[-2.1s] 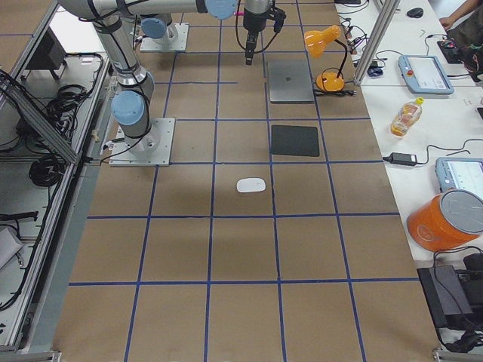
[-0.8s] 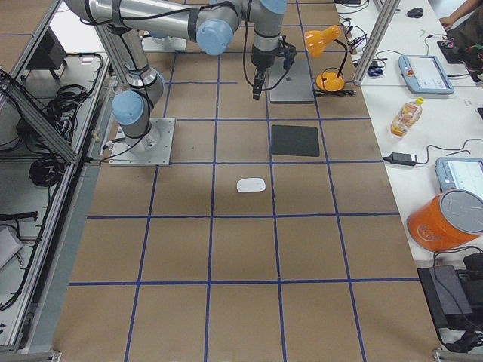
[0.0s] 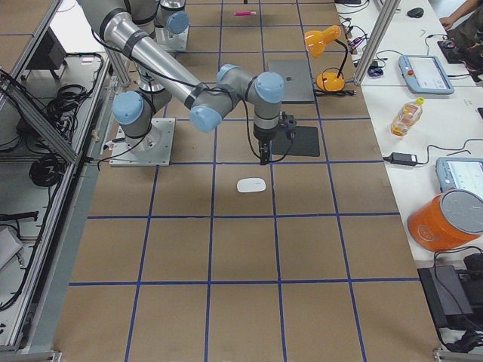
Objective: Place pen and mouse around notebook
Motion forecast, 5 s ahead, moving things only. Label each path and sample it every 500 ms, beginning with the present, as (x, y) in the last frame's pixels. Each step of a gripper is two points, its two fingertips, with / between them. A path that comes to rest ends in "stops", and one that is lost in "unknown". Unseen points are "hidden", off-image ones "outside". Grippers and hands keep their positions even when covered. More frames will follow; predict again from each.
white computer mouse: (251, 185) (251, 185) (251, 185) (251, 185) (251, 184) (253, 182) (258, 177) (267, 169) (279, 156) (291, 143) (299, 134)
pink pen: (244, 13) (244, 13) (245, 12) (246, 9) (248, 10) (250, 22) (245, 48) (241, 65) hidden hidden hidden
robot's left gripper: outside/(246, 6) (245, 10)/(246, 16) (245, 15)/(245, 18) (245, 14)/(245, 15) (249, 10)/(250, 11) (251, 22)/(253, 23) (245, 48)/(248, 49) (242, 72)/(245, 73) (239, 81)/(242, 82) (239, 69)/(251, 74) (248, 29)/(255, 40)
robot's right gripper: (261, 146)/(263, 165) (257, 168)/(258, 188) (255, 175)/(256, 194) (254, 177)/(255, 196) (252, 176)/(253, 194) (252, 181)/(252, 193) (255, 181)/(256, 193) (271, 160)/(271, 172) (291, 138)/(291, 148) (300, 131)/(300, 140) (300, 132)/(300, 141)

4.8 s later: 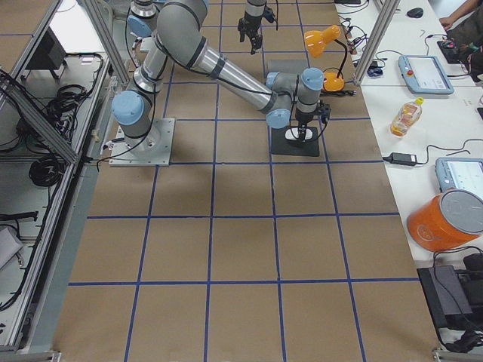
robot's left gripper: (243, 42)/(253, 53) (255, 9)/(256, 19) outside outside stops
robot's right gripper: (300, 131)/(300, 141) (301, 130)/(300, 142) (300, 118)/(299, 133) (279, 88)/(276, 103) (254, 59)/(251, 74) (249, 55)/(246, 70) stops

